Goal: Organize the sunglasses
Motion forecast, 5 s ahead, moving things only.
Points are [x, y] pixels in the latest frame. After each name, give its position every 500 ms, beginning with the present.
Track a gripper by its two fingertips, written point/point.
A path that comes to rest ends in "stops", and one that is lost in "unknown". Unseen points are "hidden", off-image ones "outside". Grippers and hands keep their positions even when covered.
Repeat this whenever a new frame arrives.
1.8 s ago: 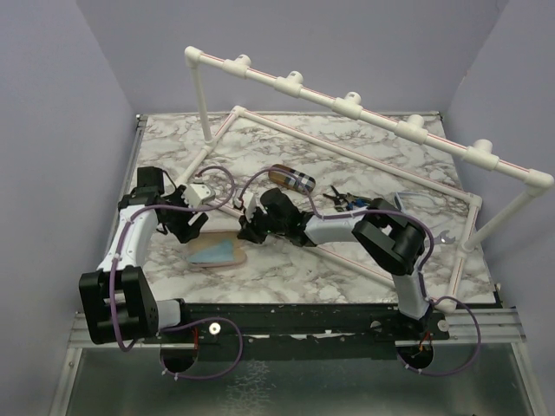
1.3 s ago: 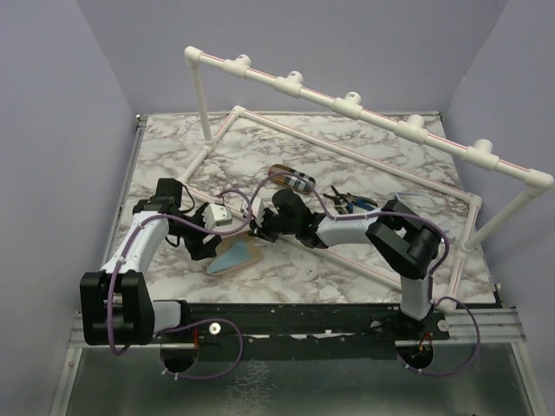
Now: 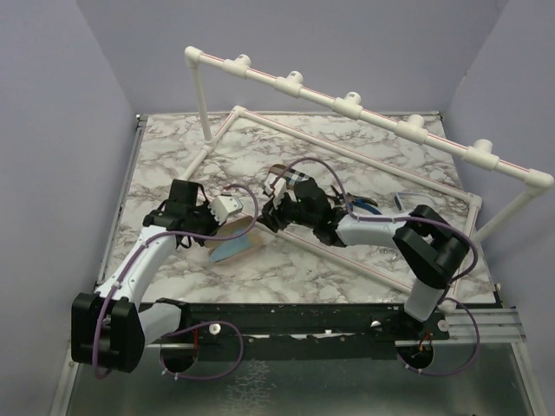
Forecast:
pink glasses case: [235, 242] [233, 259] [236, 255] [238, 252] [238, 250] [238, 250] [239, 250] stops
light blue cleaning cloth: [231, 249] [231, 263] [235, 260] [238, 257] [238, 256] [238, 255] [238, 256] stops
robot's left gripper: [215, 232]/[215, 232] [217, 246]/[218, 246] [224, 242]/[224, 242] [225, 241]/[225, 242] [223, 240]/[223, 240] [222, 239]/[222, 240] [221, 239]/[222, 239] [227, 240]/[227, 240] stops
robot's right gripper: [256, 220]/[263, 208] [267, 237]/[275, 228] [258, 252]/[265, 246] [250, 244]/[258, 239] [248, 242]/[253, 238] [247, 241]/[251, 238] [247, 241]/[250, 238] [238, 253]/[240, 252] [247, 251]/[247, 251] [257, 247]/[257, 247] [261, 245]/[261, 245]

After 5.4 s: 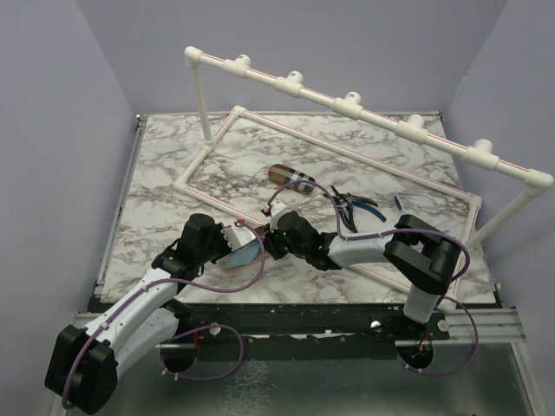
robot's left gripper: [227, 239]/[227, 239] [227, 238]/[227, 239] [227, 238]/[227, 238] [227, 238]/[227, 238] [227, 237]/[227, 237] [226, 236]/[227, 237] [226, 235]/[227, 236] [224, 232]/[228, 241] [225, 223]/[231, 240] [230, 233]/[240, 258] [231, 218]/[249, 245]
robot's right gripper: [263, 245]/[263, 245] [262, 244]/[262, 244] [262, 247]/[267, 243] [260, 241]/[262, 239] [257, 253]/[257, 253] [259, 250]/[261, 249] [265, 238]/[267, 237] [281, 228]/[284, 226] [292, 225]/[296, 223] [303, 222]/[319, 216] [376, 209]/[405, 209]

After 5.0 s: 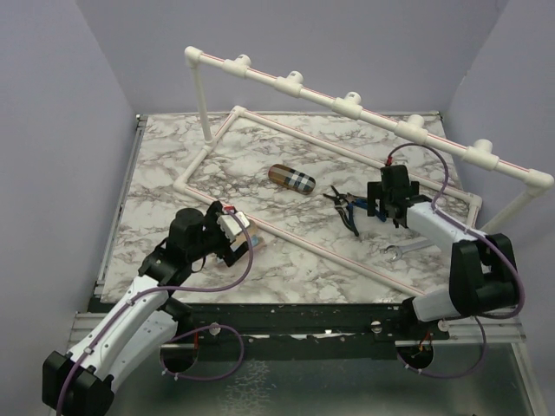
pale blue sunglasses: [415, 211] [415, 213] [415, 213] [415, 214] [409, 214] [344, 214] [282, 213] [266, 214] [264, 217] [256, 220] [245, 224]
robot's left gripper: [231, 218]/[249, 245] [231, 219]/[249, 245] [231, 219]/[249, 246] [230, 218]/[248, 245] [230, 219]/[248, 245] [240, 216]/[256, 246] [251, 230]/[261, 261] [255, 217]/[261, 234] [260, 221]/[262, 225] [260, 227]/[260, 227] [252, 238]/[252, 238]
robot's right gripper: [376, 209]/[406, 209] [386, 213]/[412, 210] [391, 212]/[413, 211] [400, 215]/[410, 214] [399, 218]/[402, 218] [334, 223]/[336, 221] [268, 236]/[268, 233] [262, 236]/[262, 233] [260, 235]/[259, 233] [263, 242]/[263, 226] [261, 208]/[261, 208]

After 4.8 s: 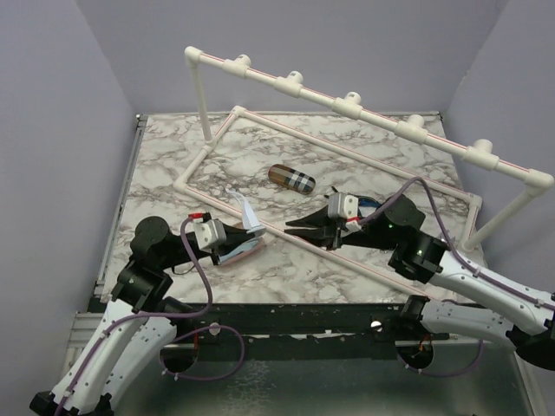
pale blue sunglasses: [249, 221] [240, 227] [242, 231] [245, 230] [248, 229] [238, 215] [234, 207] [233, 203] [236, 202] [242, 203] [243, 222]
robot's left gripper: [255, 233]/[255, 233] [247, 243]/[247, 243] [247, 247]/[247, 247] [249, 229]/[249, 229] [248, 219]/[248, 219] [232, 199]/[232, 199] [230, 197]/[230, 197] [229, 196]/[229, 196] [212, 194]/[235, 204] [189, 187]/[222, 195] [166, 190]/[187, 194]
robot's right gripper: [284, 228]/[284, 224] [238, 223]/[238, 223] [266, 213]/[266, 213] [231, 221]/[231, 220] [259, 215]/[261, 199] [245, 237]/[264, 209] [221, 226]/[238, 202] [223, 217]/[232, 206] [235, 217]/[244, 205] [242, 219]/[244, 206] [253, 240]/[251, 227]

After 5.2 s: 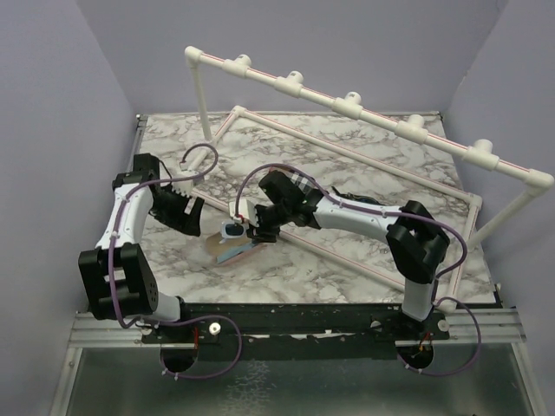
pink glasses case: [236, 243] [236, 243] [236, 247] [239, 256] [245, 240] stops
pale blue sunglasses: [243, 230] [240, 231] [238, 234] [240, 237] [246, 241] [246, 245] [246, 245] [245, 245] [245, 244] [249, 244] [249, 242]
robot's left gripper: [181, 223]/[199, 233] [200, 233]/[209, 245] [212, 243]/[213, 245] [219, 241]/[219, 242] [225, 225]/[225, 225] stops
robot's right gripper: [252, 241]/[251, 228] [247, 238]/[245, 225] [247, 243]/[244, 230] [252, 249]/[250, 235] [261, 245]/[261, 231] [261, 248]/[261, 235] [259, 250]/[258, 237] [256, 252]/[255, 238] [256, 254]/[254, 236] [256, 252]/[257, 233] [267, 244]/[270, 224]

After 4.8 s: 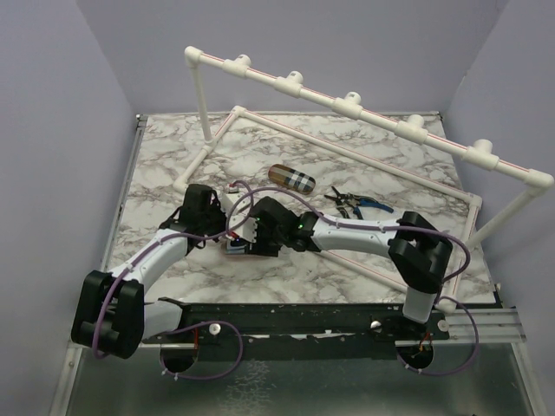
pink glasses case: [247, 238] [247, 237] [246, 235] [247, 240] [251, 247] [255, 245] [254, 245] [253, 245] [252, 249] [252, 255] [252, 263]
light blue cleaning cloth: [248, 247] [247, 246] [246, 245] [247, 250] [251, 255] [255, 253] [254, 253] [253, 255] [251, 257] [251, 261] [251, 268]
pale blue sunglasses: [250, 244] [248, 240] [246, 238] [248, 243] [253, 248] [256, 246] [254, 246] [252, 248] [253, 251] [253, 256] [251, 264]
robot's left gripper: [226, 224]/[226, 224] [222, 221]/[222, 221] [222, 218]/[222, 218] [221, 215]/[221, 215] [224, 233]/[224, 233] [227, 230]/[227, 230] [227, 231]/[227, 231] [227, 232]/[227, 232] [226, 234]/[226, 234] [232, 236]/[232, 236] [233, 241]/[233, 241]
robot's right gripper: [261, 247]/[263, 228] [269, 231]/[278, 213] [282, 229]/[294, 220] [277, 231]/[287, 225] [274, 242]/[283, 239] [279, 244]/[287, 242] [275, 243]/[281, 242] [273, 246]/[279, 244] [270, 240]/[279, 234] [250, 251]/[257, 237] [249, 258]/[254, 250]

